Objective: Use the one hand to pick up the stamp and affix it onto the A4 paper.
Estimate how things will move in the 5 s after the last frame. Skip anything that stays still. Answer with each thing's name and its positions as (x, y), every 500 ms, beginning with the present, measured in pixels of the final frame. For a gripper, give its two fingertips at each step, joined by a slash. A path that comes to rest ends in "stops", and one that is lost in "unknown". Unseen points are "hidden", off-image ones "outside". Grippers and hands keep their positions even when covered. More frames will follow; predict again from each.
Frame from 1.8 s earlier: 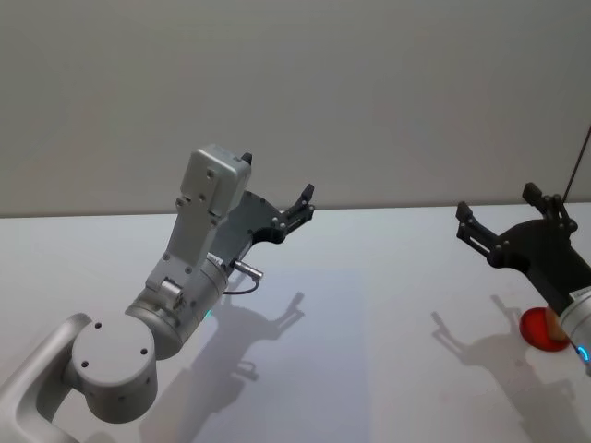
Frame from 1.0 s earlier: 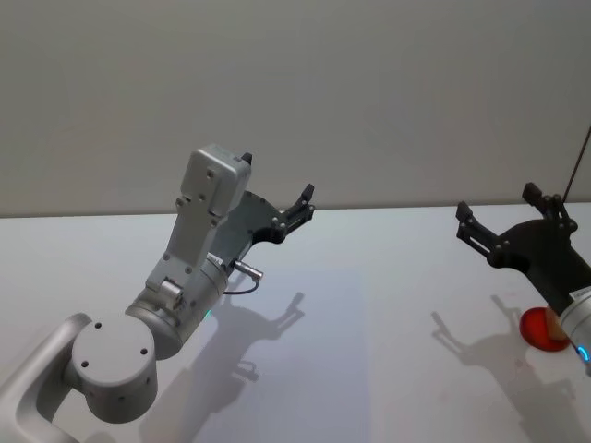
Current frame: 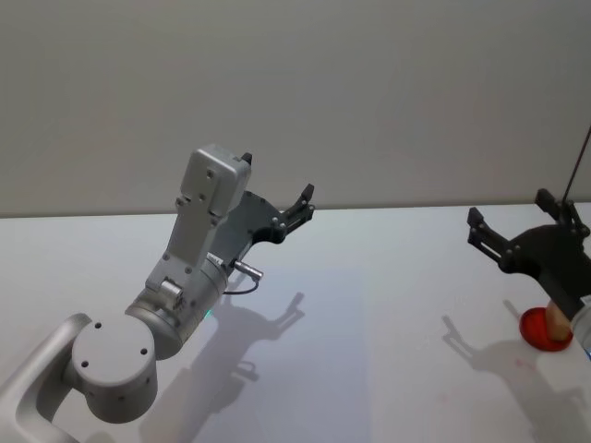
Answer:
robot's right gripper: (472, 217)/(536, 199) (518, 264)/(587, 252) (571, 297)/outside outside outside (564, 300)/outside (543, 298)/outside (535, 300)/outside (529, 308)/outside (538, 311)/(586, 315) (557, 317)/(575, 319)

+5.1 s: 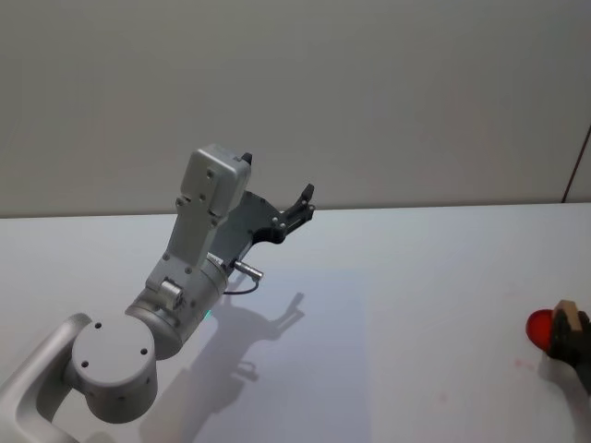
wooden stamp: (566, 320) (564, 317) (559, 284) (516, 265) (449, 262) (372, 278) (302, 317) (253, 346) (241, 358) (241, 371) (248, 379)
robot's right gripper: (559, 317)/(574, 319) (558, 314)/(573, 315) (551, 282)/(567, 283) (512, 263)/(527, 261) (444, 263)/(457, 259) (365, 280)/(377, 273) (283, 321)/(294, 312) (245, 352)/(254, 341) (235, 361)/(243, 350) (234, 376)/(242, 364) (243, 384)/(251, 371)

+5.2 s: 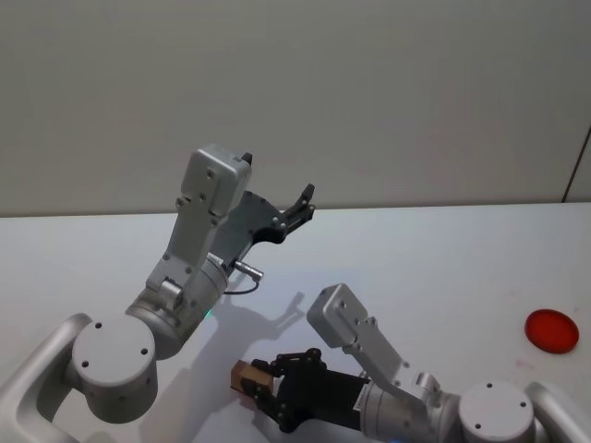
wooden stamp: (251, 380) (253, 386) (253, 392) (253, 395) (248, 382) (240, 361) (297, 341) (368, 318) (456, 302) (522, 310) (551, 323)
robot's right gripper: (246, 384)/(254, 371) (250, 389)/(257, 376) (248, 397)/(256, 384) (249, 403)/(256, 390) (246, 394)/(254, 381) (235, 369)/(244, 355) (274, 350)/(283, 337) (359, 325)/(369, 314) (455, 302)/(467, 294) (516, 315)/(529, 308) (552, 330)/(566, 325)

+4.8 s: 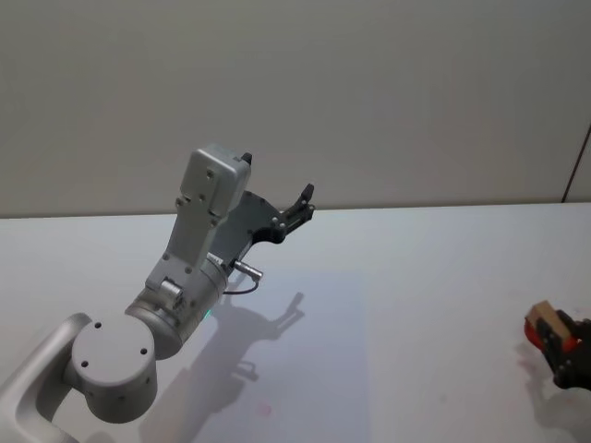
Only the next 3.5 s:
wooden stamp: (549, 324) (555, 323) (561, 322) (566, 321) (569, 321) (565, 322) (562, 323) (560, 324)
robot's right gripper: (540, 328)/(554, 322) (560, 327)/(574, 322) (556, 323)/(570, 318) (558, 324)/(572, 320) (561, 323)/(575, 318) (556, 322)/(569, 317) (553, 324)/(567, 319) (546, 327)/(567, 319)

